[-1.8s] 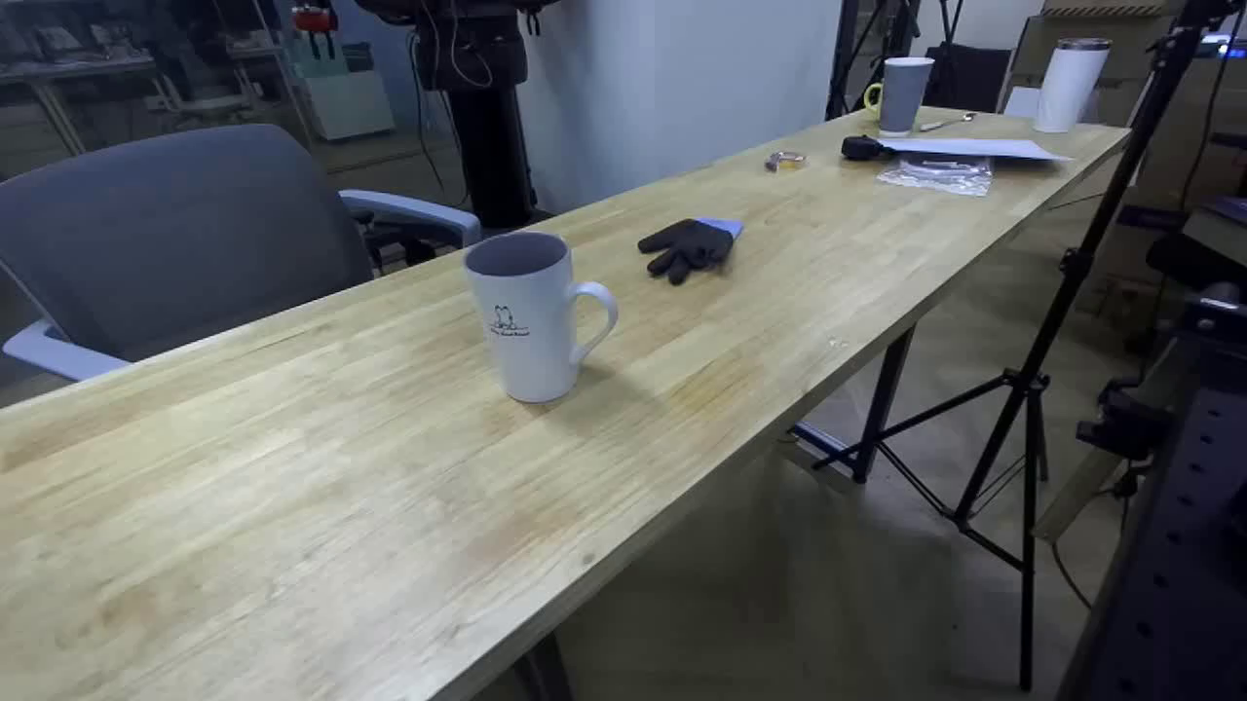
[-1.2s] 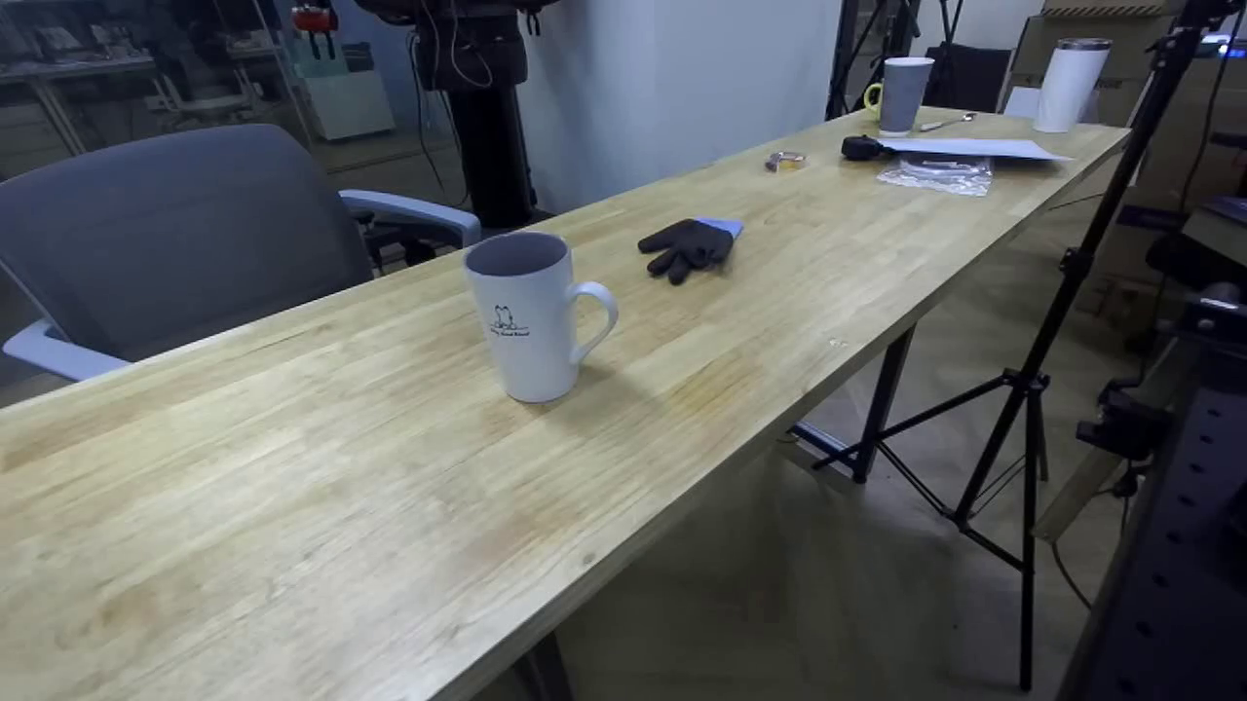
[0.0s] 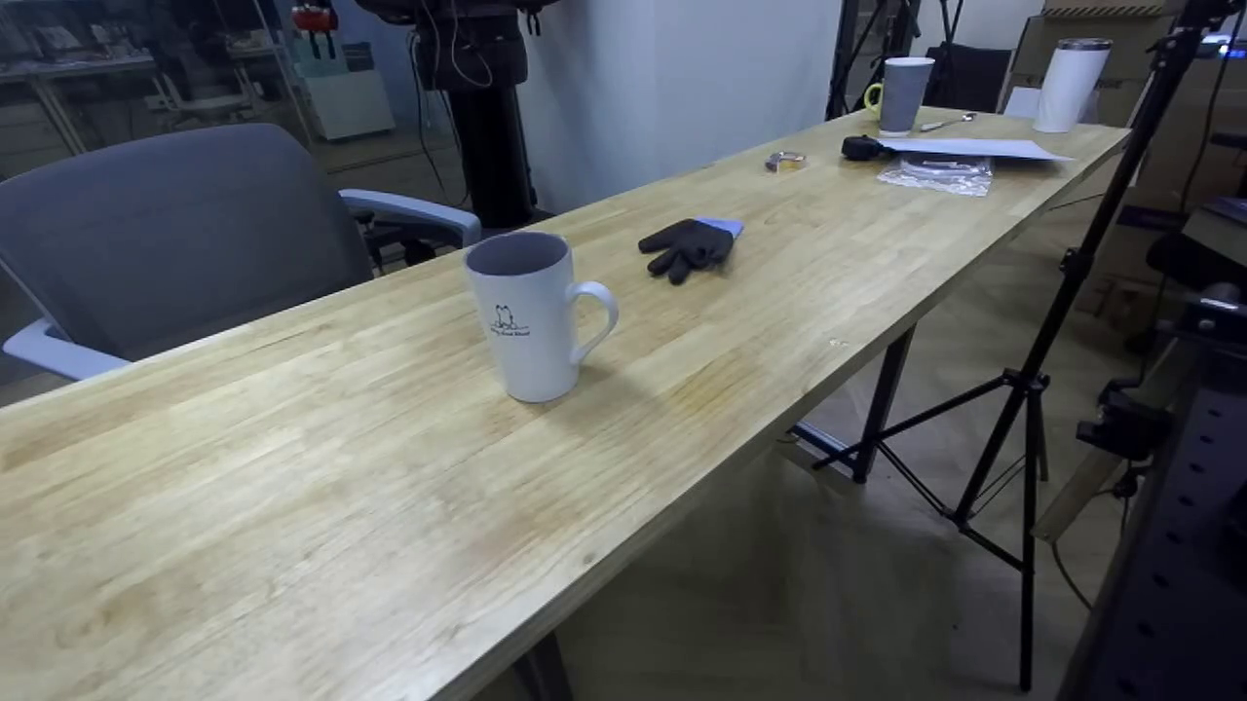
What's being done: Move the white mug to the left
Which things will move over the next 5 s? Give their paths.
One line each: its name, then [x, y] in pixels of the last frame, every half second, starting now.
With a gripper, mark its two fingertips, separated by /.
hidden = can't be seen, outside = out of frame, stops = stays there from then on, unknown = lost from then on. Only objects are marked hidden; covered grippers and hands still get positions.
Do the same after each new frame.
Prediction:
gripper: outside outside outside outside outside outside [479, 83]/[343, 96] [490, 138]/[378, 162] [507, 178]/[404, 206] [505, 177]/[402, 205] [516, 206]/[419, 241]

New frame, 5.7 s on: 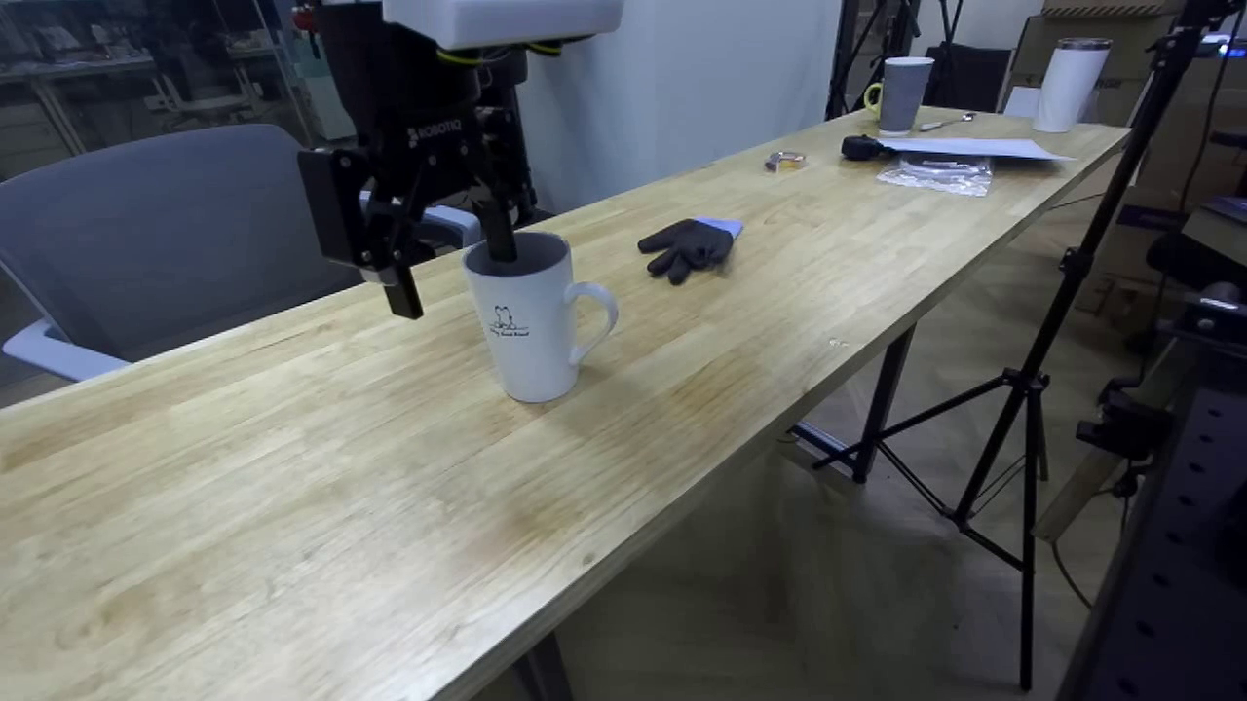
white mug: [530, 317] [530, 317] [531, 317] [540, 316] [520, 328] [518, 334] [504, 336] [486, 319] [469, 301] [405, 294] [283, 316]
gripper: [501, 261]/[415, 312] [496, 291]/[409, 344] [522, 308]/[444, 359] [518, 332]/[471, 366] [492, 343]/[479, 352] [492, 341]/[480, 349] [473, 336]/[461, 344] [453, 318]/[440, 325] [438, 291]/[424, 299] [379, 282]/[363, 290] [217, 310]/[194, 322]

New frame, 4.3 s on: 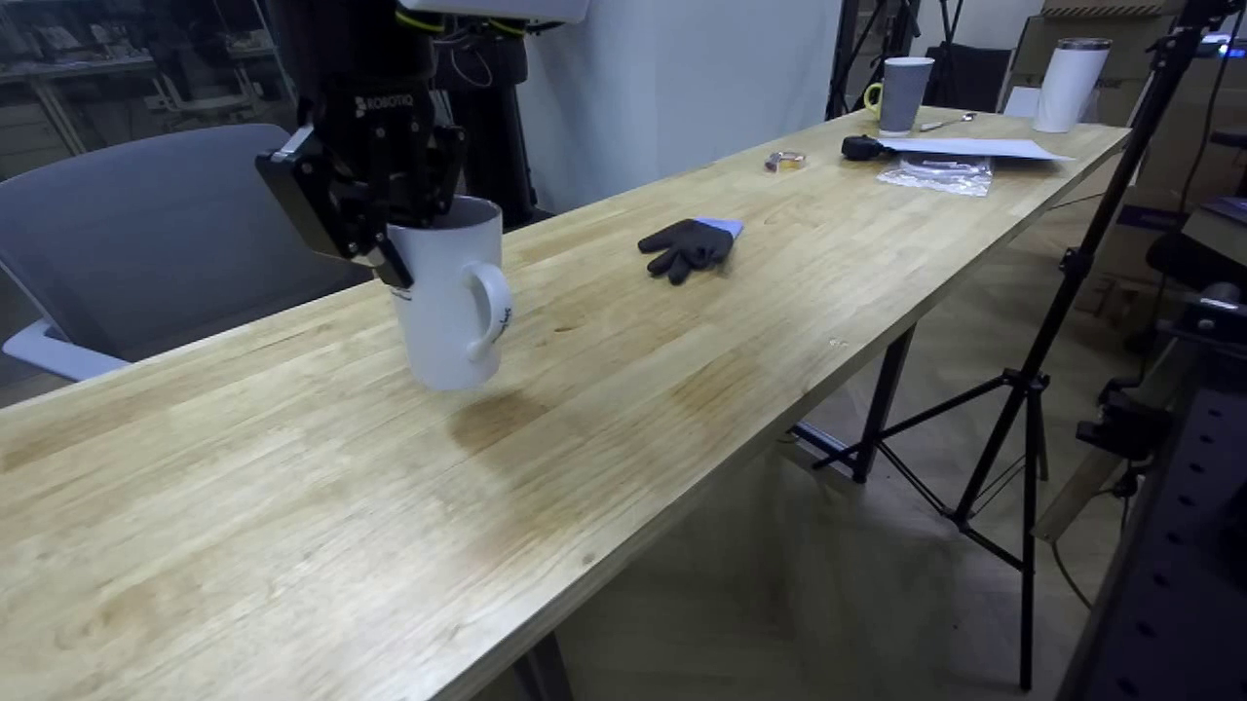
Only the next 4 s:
white mug: [446, 292] [322, 301] [207, 347] [264, 382] [287, 404] stops
gripper: [413, 283]/[399, 290] [271, 297]/[251, 307] [153, 351]/[128, 366] [210, 398]/[190, 414] [250, 433]/[233, 449] [267, 410]/[219, 458] [290, 344]/[190, 435] [251, 250]/[122, 333] [238, 216]/[100, 294]

